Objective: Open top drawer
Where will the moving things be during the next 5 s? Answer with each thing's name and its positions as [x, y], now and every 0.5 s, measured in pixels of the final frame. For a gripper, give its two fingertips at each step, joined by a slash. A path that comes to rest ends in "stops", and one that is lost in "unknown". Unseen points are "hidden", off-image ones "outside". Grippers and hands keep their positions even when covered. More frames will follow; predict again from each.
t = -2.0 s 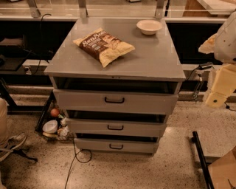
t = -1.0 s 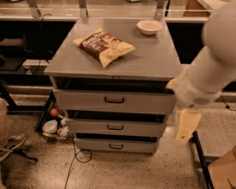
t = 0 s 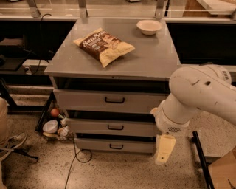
grey top drawer: [115, 97] [115, 97] [115, 97] [115, 97] [115, 97] [115, 97] [115, 98] [115, 100] [115, 101] [115, 102] [115, 104]
robot gripper with yellow fingers: [151, 112]/[160, 162] [154, 103]/[155, 148] [157, 93]/[152, 134] [155, 88]/[147, 126] [149, 85]/[143, 121] [144, 86]/[138, 117] [142, 92]/[137, 113] [142, 96]/[138, 109] [141, 97]/[138, 111] [141, 101]/[138, 114] [141, 104]/[139, 117]

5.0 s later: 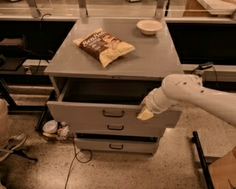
grey top drawer: [115, 104] [115, 104] [114, 105] [114, 107] [114, 108] stops
robot gripper with yellow fingers: [141, 104]/[139, 117] [141, 104]/[139, 118] [141, 107]/[139, 120] [142, 110]/[139, 124] [142, 113]/[140, 128] [142, 114]/[140, 128] [144, 118]/[140, 134] [144, 118]/[140, 133] [144, 117]/[140, 133] [148, 111]/[142, 138] [150, 105]/[142, 145]

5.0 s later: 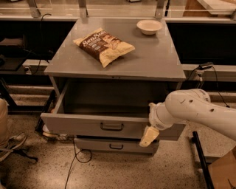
grey top drawer: [114, 110] [114, 110] [114, 110] [113, 111] [113, 113] [113, 115] [112, 118] stops
robot gripper with yellow fingers: [150, 105]/[142, 145] [150, 105]/[147, 148] [150, 107]/[153, 151] [150, 116]/[152, 145] [151, 121]/[152, 138] [153, 126]/[153, 143] [155, 131]/[155, 148] [155, 131]/[155, 148] [155, 131]/[155, 149] [156, 129]/[157, 156] [162, 118]/[168, 161]

